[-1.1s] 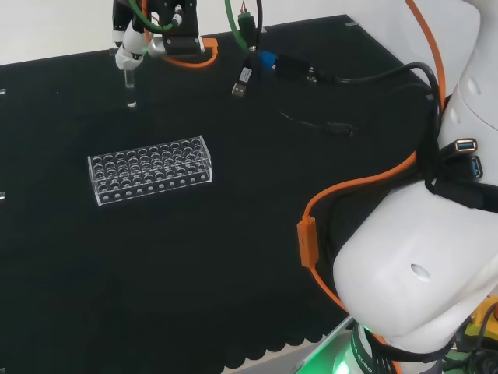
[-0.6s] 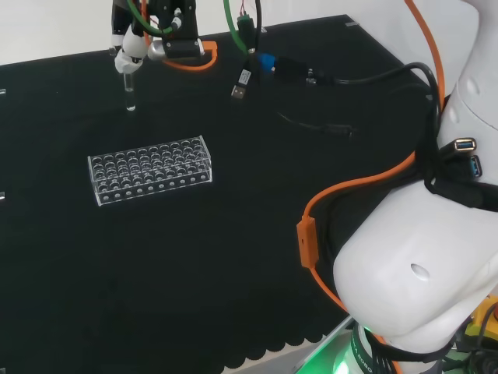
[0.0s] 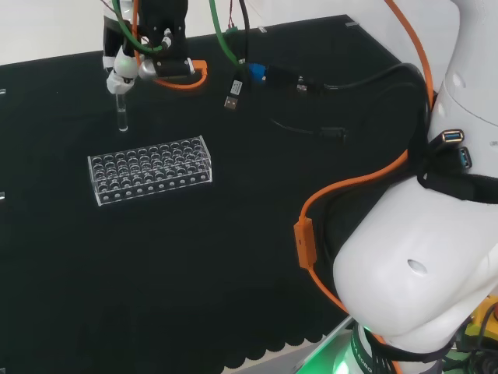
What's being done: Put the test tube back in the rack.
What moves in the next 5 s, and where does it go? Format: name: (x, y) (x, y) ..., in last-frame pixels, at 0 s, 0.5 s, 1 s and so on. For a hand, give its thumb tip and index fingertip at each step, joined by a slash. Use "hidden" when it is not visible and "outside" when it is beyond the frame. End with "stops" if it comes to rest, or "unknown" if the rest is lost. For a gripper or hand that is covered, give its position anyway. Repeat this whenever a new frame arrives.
clear glass test tube: (121, 108) (124, 122) (132, 143) (123, 142) (124, 143) (128, 146) (132, 148) (134, 150) (132, 152) (131, 154) (132, 158)
five-fingered robot hand: (119, 89)/(120, 80) (121, 103)/(123, 94) (129, 125)/(130, 116) (121, 124)/(122, 115) (120, 126)/(122, 117) (125, 129)/(126, 120) (128, 130)/(129, 121) (133, 132)/(133, 122) (130, 135)/(130, 125) (128, 138)/(128, 128) (128, 141)/(128, 132)

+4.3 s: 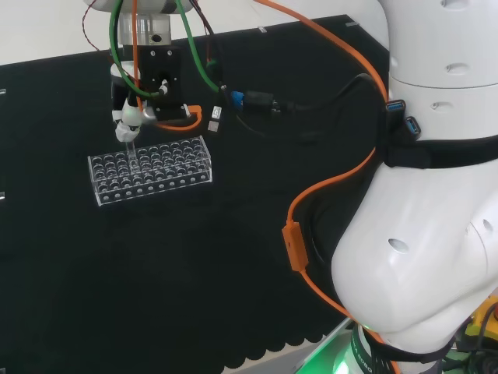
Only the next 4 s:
clear glass test tube: (131, 153) (132, 157) (133, 161) (133, 163) (133, 164) (133, 166) (134, 169) stops
five-fingered robot hand: (128, 136)/(128, 127) (128, 140)/(128, 130) (128, 143)/(128, 134) (127, 145)/(127, 136) (126, 145)/(126, 136) (126, 147)/(126, 138) (128, 151)/(128, 141) (128, 153)/(129, 143) (123, 156)/(125, 141)

